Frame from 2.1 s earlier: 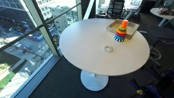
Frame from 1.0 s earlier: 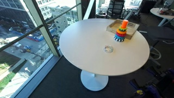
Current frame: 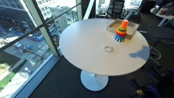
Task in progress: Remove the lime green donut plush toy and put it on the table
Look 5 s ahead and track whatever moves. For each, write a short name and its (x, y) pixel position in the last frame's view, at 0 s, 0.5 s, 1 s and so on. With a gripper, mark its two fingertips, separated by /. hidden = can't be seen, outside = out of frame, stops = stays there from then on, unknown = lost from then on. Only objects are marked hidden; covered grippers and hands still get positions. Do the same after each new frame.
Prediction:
gripper: (166, 16)/(154, 15) (158, 12)/(147, 13) (146, 13)/(136, 14) (146, 14)/(135, 15) (145, 19)/(134, 20) (138, 23)/(129, 24) (132, 24)/(123, 26) (129, 26)/(120, 27) stops

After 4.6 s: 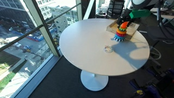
gripper: (127, 27)/(119, 28) (128, 27)/(119, 28) (128, 27)/(119, 28) (128, 27)/(119, 28) (128, 27)/(119, 28) (130, 27)/(121, 28) (131, 28)/(122, 29) (130, 29)/(121, 30) (128, 29)/(119, 30) (126, 29)/(119, 29) (126, 28)/(120, 29)

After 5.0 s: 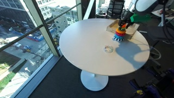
lime green plush ring: (123, 27) (124, 23) (123, 19) (123, 20) (121, 28) (119, 35) (117, 40) (116, 43) (115, 46) (115, 47) (114, 47)
gripper: (126, 28)/(120, 29) (127, 25)/(121, 25) (128, 20)/(121, 20) (126, 22)/(119, 22) (124, 30)/(118, 31) (120, 37)/(114, 39) (118, 40)/(112, 43) (118, 44)/(113, 47) (118, 46)/(113, 48) (120, 45)/(112, 48) (123, 42)/(115, 45)

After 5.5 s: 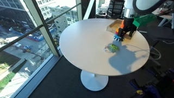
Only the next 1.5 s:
gripper: (130, 36)/(121, 40) (140, 30)/(130, 34) (146, 22)/(136, 26) (154, 15)/(143, 19)

